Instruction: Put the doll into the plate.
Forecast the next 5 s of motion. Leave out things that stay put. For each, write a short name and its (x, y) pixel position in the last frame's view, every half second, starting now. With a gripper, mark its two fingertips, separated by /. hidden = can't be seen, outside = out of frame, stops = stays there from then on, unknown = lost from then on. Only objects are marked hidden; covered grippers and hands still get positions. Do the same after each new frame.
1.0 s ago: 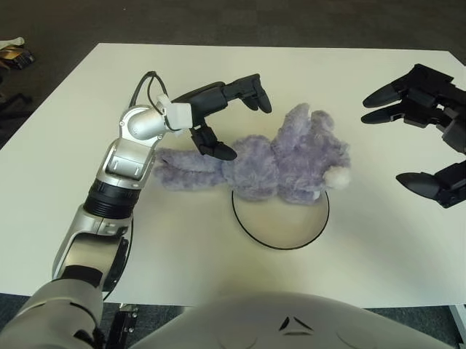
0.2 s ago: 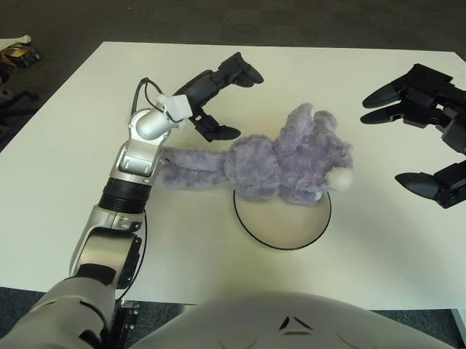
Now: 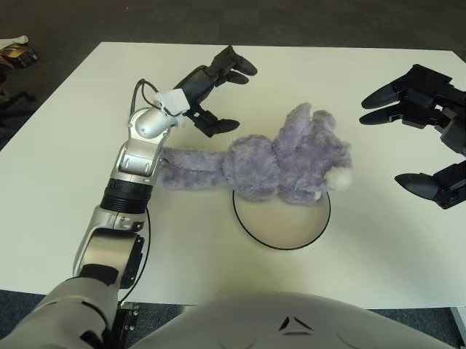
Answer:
left gripper: (239, 124)/(256, 73) (232, 101)/(240, 55) (223, 91)/(226, 54) (211, 82)/(211, 62) (204, 83)/(202, 68) (201, 86)/(201, 73) (203, 88)/(202, 76) (203, 86)/(203, 76) (203, 90)/(203, 82) (200, 92)/(200, 84) (202, 95)/(203, 87)
right gripper: (395, 178)/(362, 105) (395, 179)/(362, 105) (395, 179)/(362, 106) (395, 178)/(362, 105) (395, 165)/(367, 99) (392, 107)/(383, 73) (356, 86)/(360, 82) (347, 83)/(350, 82) (355, 87)/(354, 88) (355, 91)/(351, 92) (352, 99)/(350, 97)

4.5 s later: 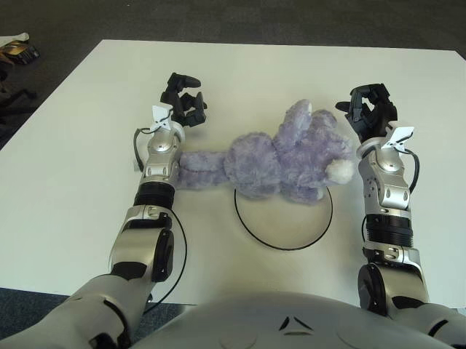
purple plush rabbit: (272, 159) (272, 158) (272, 158) (272, 158) (272, 159) (273, 161) (273, 164) (274, 167) stops
left gripper: (200, 92)/(200, 84) (202, 95)/(203, 87) (203, 98)/(205, 89) (204, 101)/(206, 92) (204, 104)/(207, 94) (203, 112)/(205, 100) (202, 117)/(205, 105) (202, 119)/(205, 106) stops
right gripper: (355, 91)/(351, 92) (352, 99)/(350, 97) (349, 106)/(349, 102) (347, 110)/(347, 105) (344, 113)/(345, 108) (343, 121)/(345, 115) (343, 126)/(344, 120) (343, 129)/(345, 122) (344, 130)/(346, 124) stops

